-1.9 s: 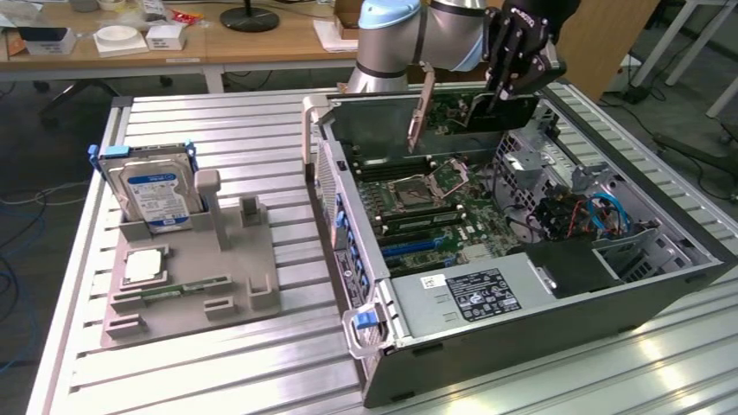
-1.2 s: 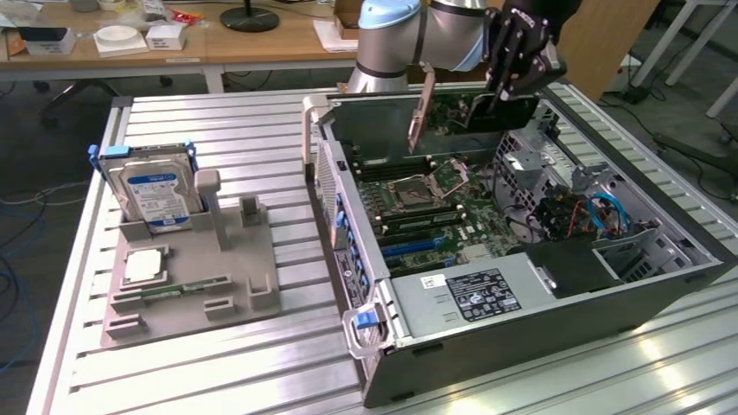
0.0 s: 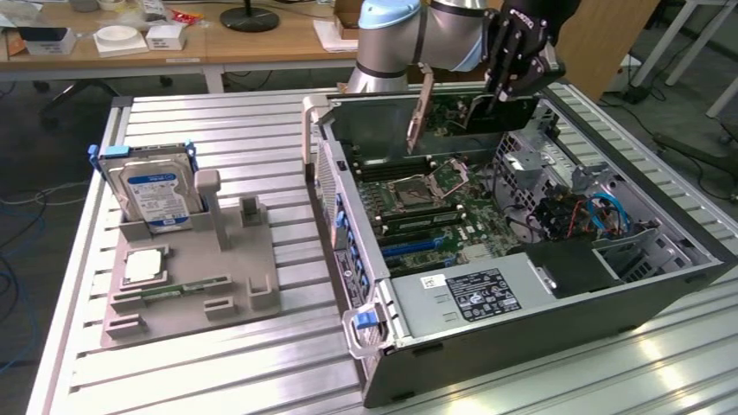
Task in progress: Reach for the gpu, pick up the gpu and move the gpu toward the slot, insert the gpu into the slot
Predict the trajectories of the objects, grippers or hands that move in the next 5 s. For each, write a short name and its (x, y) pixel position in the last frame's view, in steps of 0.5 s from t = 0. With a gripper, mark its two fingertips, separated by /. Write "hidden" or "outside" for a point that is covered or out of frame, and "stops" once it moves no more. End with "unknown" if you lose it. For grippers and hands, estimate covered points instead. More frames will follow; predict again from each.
green and black graphics card: (474, 115) (472, 117) (469, 119) (466, 122) (466, 126) (469, 131) (466, 137) (463, 142) (460, 148) (457, 153) (453, 159)
gripper: (487, 105)/(493, 113) (484, 106)/(489, 114) (483, 109)/(489, 117) (479, 112)/(484, 120) (477, 115)/(482, 123) (482, 121)/(487, 129) (476, 125)/(482, 133) (473, 130)/(479, 139) (477, 138)/(483, 147) (470, 143)/(476, 152) (467, 148)/(473, 157)

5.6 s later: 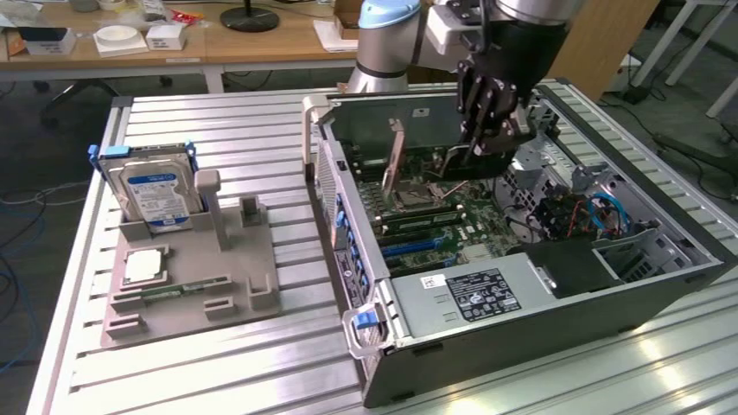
green and black graphics card: (450, 165) (445, 171) (441, 177) (438, 180) (436, 184) (434, 188) (431, 193) (428, 198) (427, 202) (427, 205) (427, 208)
gripper: (465, 154)/(470, 164) (462, 160)/(467, 169) (455, 166)/(460, 175) (453, 172)/(458, 181) (450, 175)/(455, 185) (447, 178)/(452, 187) (445, 182)/(450, 191) (442, 187)/(446, 196) (439, 192)/(443, 201) (438, 196)/(443, 206) (438, 200)/(443, 209)

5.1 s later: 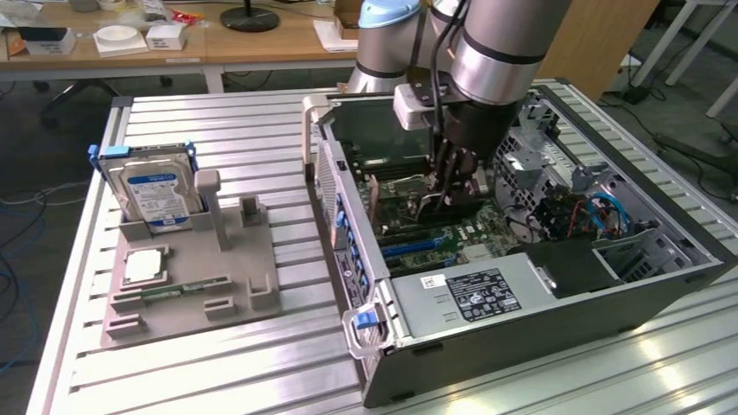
green and black graphics card: (427, 209) (426, 210) (426, 212) (426, 214) (426, 216) (425, 218) (423, 221) (422, 223) (420, 226) stops
gripper: (439, 201)/(443, 210) (439, 203)/(443, 212) (440, 203)/(445, 212) (440, 205)/(444, 214) (438, 207)/(442, 216) (437, 211)/(441, 220) (435, 213)/(439, 222) (432, 215)/(436, 224) (430, 217)/(434, 225) stops

